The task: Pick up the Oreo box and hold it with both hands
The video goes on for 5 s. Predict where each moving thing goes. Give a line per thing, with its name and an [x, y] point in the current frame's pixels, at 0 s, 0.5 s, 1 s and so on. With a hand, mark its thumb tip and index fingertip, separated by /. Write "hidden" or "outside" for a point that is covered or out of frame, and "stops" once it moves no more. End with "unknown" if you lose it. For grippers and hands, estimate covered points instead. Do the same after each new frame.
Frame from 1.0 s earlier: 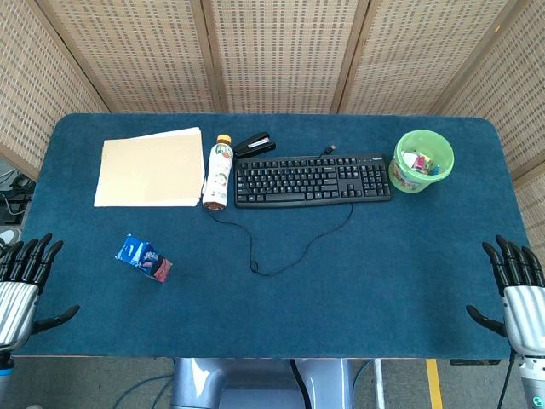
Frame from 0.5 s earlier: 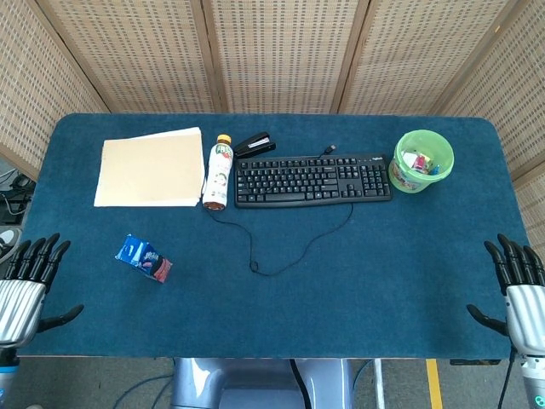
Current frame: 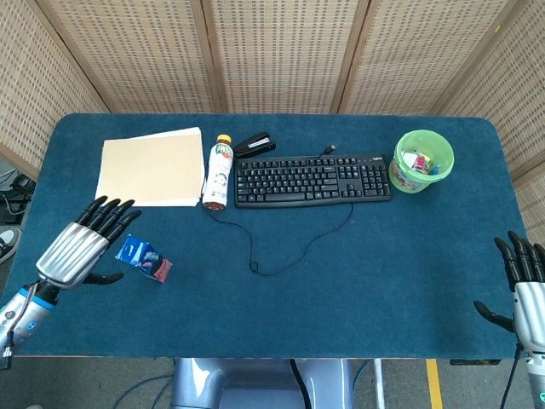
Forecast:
blue and pink Oreo box: [143, 258] [143, 258] [143, 258] [152, 247] [222, 236] [272, 224] [295, 225] [304, 228] [307, 227] [308, 227] [316, 221]
left robot hand: [123, 275]/[141, 212] [131, 276]/[157, 221] [140, 272]/[148, 241] [148, 260]/[148, 230] [204, 245]/[197, 214] [249, 232]/[239, 203] [271, 233]/[261, 205] [281, 237]/[271, 208] [286, 237]/[275, 209] [285, 240]/[274, 205] [270, 238]/[250, 166]
right robot hand: [474, 302]/[496, 239] [479, 301]/[502, 238] [481, 300]/[504, 237] [474, 298]/[494, 234] [452, 277]/[466, 209] [420, 267]/[426, 195] [376, 261]/[372, 190] [346, 255]/[335, 187] [336, 250]/[327, 188] [332, 249]/[330, 206] [339, 244]/[338, 201]

